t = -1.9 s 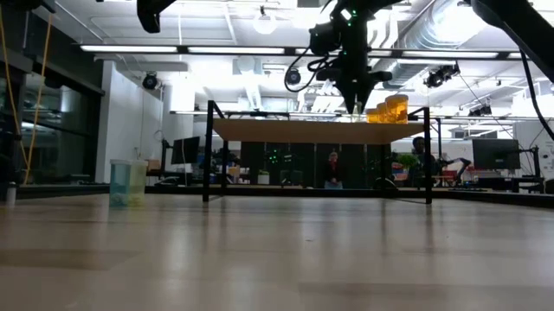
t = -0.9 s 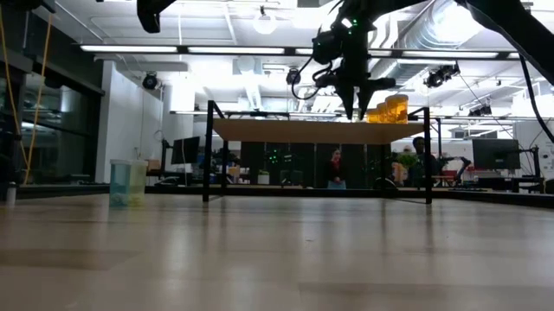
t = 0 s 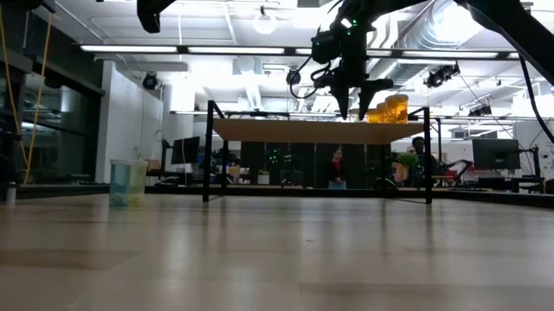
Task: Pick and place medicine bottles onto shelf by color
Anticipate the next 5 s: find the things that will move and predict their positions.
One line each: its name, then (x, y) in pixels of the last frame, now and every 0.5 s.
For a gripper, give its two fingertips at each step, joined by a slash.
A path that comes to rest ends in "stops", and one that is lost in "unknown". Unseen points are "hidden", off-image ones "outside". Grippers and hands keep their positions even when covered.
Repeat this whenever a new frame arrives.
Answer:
robot's left gripper: outside outside outside outside outside outside (159, 80)/(167, 59) (132, 153)/(156, 147) (134, 170)/(157, 168) (137, 174)/(151, 173) (139, 173)/(149, 172)
robot's right gripper: (346, 119)/(361, 120) (348, 108)/(362, 109) (332, 42)/(341, 52) outside outside outside outside outside outside outside outside

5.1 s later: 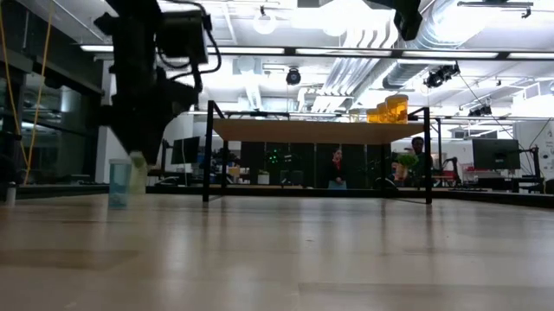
pale yellow medicine bottle: (138, 174) (191, 111) (244, 48) (260, 69) (276, 89) (289, 105) stops
robot's left gripper: (141, 166)/(151, 164) (169, 54)/(173, 45) (246, 47)/(250, 40) (295, 93)/(300, 89) (291, 100)/(296, 97) (290, 101)/(296, 98) (295, 86)/(303, 81) (287, 28)/(290, 24) outside outside outside
robot's right gripper: outside outside outside outside outside outside outside outside outside (319, 17)/(329, 41) (281, 78)/(299, 88)

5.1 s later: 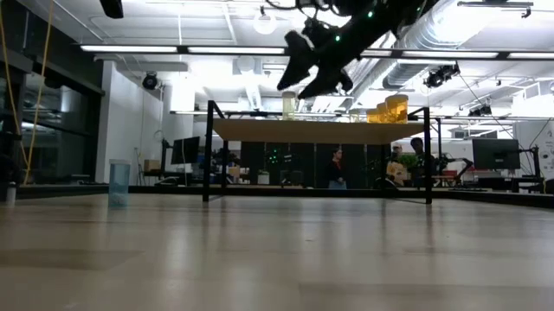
pale yellow medicine bottle: (289, 106) (289, 106) (287, 106) (311, 108) (335, 110) (358, 111) (357, 115) stops
robot's right gripper: (280, 88)/(298, 97) (277, 94)/(292, 102) (278, 94)/(286, 99) (292, 81)/(298, 85) (351, 93)/(359, 94) (349, 105)/(357, 106) stops

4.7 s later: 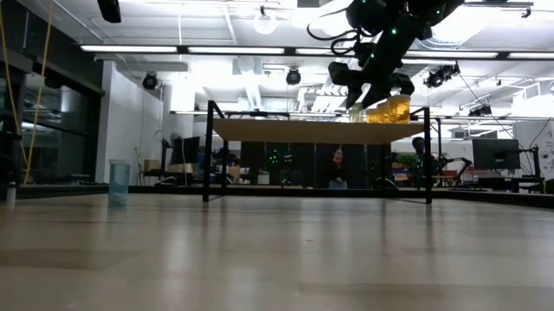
robot's right gripper: (348, 108)/(359, 109) (346, 107)/(359, 109) (337, 91)/(349, 94) (300, 36)/(304, 49) outside outside outside outside outside outside outside

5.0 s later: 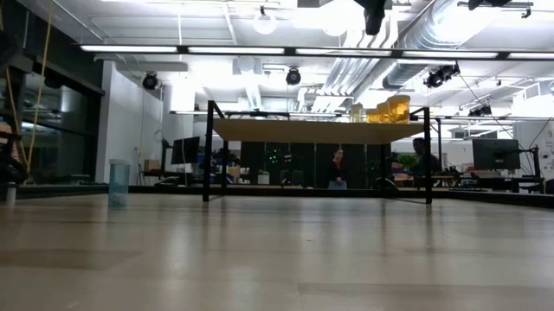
pale yellow medicine bottle: hidden hidden hidden hidden hidden hidden hidden hidden hidden (142, 44) (173, 40)
robot's left gripper: outside outside outside outside outside outside outside outside outside (156, 40)/(154, 26) (195, 38)/(196, 27)
robot's right gripper: outside outside outside outside outside outside outside outside outside outside outside/(239, 15)

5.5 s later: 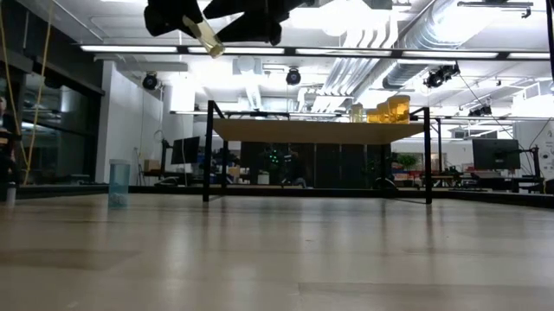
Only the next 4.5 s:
pale yellow medicine bottle: (203, 35) (213, 29) (213, 29) (213, 29) (256, 46) (322, 45) (356, 60) (363, 89) (368, 106) (366, 110)
robot's left gripper: (197, 35)/(198, 23) (206, 29)/(207, 16) (206, 29)/(207, 16) (206, 30)/(207, 16) (199, 22)/outside outside outside outside outside outside
robot's right gripper: (210, 13)/(219, 36) (209, 19)/(217, 37) (210, 23)/(215, 34) (211, 25)/(215, 33) (232, 47)/(234, 53) (343, 59)/(343, 65) (350, 55)/(356, 62) (352, 90)/(361, 93) (358, 99)/(367, 101) (353, 101)/(361, 104)

